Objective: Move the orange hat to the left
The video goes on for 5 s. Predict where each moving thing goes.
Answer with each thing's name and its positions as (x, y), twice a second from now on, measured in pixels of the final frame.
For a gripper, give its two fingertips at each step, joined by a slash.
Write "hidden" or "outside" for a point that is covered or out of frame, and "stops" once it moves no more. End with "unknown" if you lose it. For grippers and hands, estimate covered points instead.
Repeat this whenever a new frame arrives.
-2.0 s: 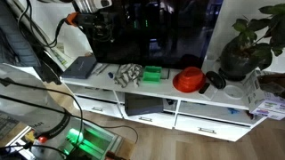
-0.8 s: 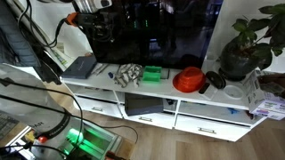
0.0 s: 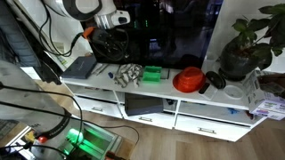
gripper: (127, 60)/(115, 56) (148, 76)/(136, 70) (150, 78)/(139, 71) (158, 79)/(145, 75) (166, 79)/(153, 77) (178, 78)/(166, 76) (183, 76)/(171, 74) (183, 76)/(171, 74) (181, 73)/(170, 71) (185, 73)/(174, 72) (187, 73)/(177, 72)

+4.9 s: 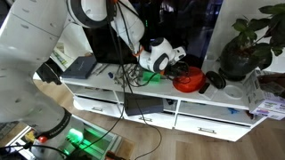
orange hat: (189, 80) (189, 80) (189, 80) (188, 79) (182, 77) (172, 74) (157, 70) (142, 67) (133, 65) (131, 65) (120, 60)
gripper: (187, 73)/(176, 71) (186, 74)/(179, 72) (184, 74)/(183, 74) (185, 73)/(184, 73) (180, 70)/(180, 70) (174, 66)/(173, 66) (164, 58)/(163, 58) (143, 56)/(143, 56) (132, 58)/(131, 58) (131, 57)/(130, 57) (122, 53)/(121, 54)

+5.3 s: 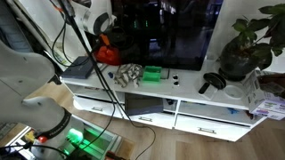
orange hat: (108, 55) (88, 46) (78, 42) (70, 43) (61, 46) (63, 52) (69, 54) (73, 55) (77, 55) (81, 53) (82, 56)
gripper: (109, 48)/(108, 49) (87, 39)/(86, 40) (76, 34)/(75, 35) (75, 35)/(74, 35) (61, 37)/(60, 37) (60, 45)/(59, 45) (66, 47)/(65, 47) (68, 47)/(67, 47) (74, 50)/(73, 51) (75, 47)/(75, 48) (75, 46)/(74, 47)

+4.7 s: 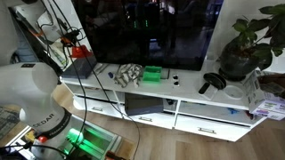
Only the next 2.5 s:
orange hat: (82, 52) (82, 58) (82, 61) stops
gripper: (76, 47)/(76, 47) (75, 46)/(73, 48) (73, 41)/(67, 46) (63, 33)/(52, 38) (53, 35)/(39, 38) (54, 38)/(37, 41)

